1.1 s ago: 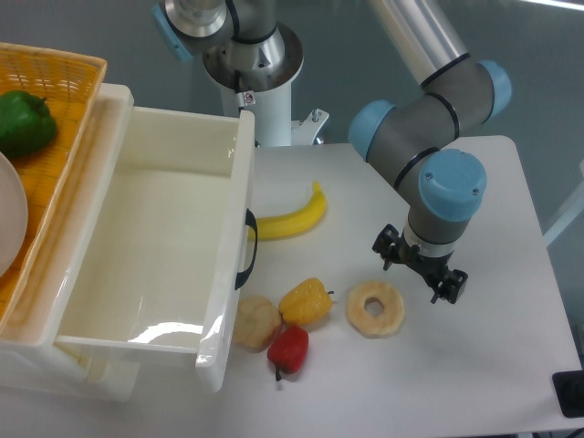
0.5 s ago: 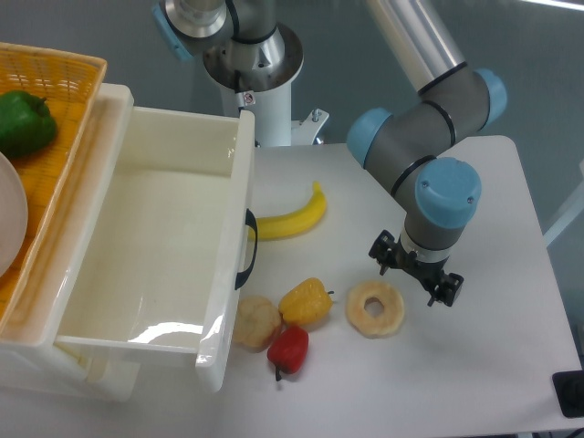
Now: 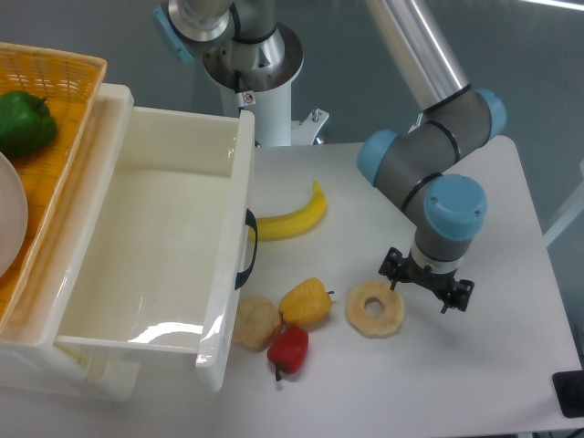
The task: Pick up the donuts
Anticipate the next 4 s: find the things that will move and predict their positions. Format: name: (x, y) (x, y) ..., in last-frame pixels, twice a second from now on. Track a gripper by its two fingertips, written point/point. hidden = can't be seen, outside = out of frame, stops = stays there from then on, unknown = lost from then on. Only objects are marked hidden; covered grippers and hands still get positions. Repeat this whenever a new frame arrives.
ring donut: (375, 308) (375, 308) (375, 308) (375, 308) (374, 308) (384, 312) (402, 305) (431, 295) (453, 285)
gripper: (442, 309)/(396, 286) (446, 308)/(398, 295) (440, 318)/(391, 308) (425, 321)/(384, 312) (413, 322)/(381, 314) (403, 317)/(399, 316) (415, 311)/(415, 311) (455, 306)/(455, 306) (476, 294)/(476, 294)

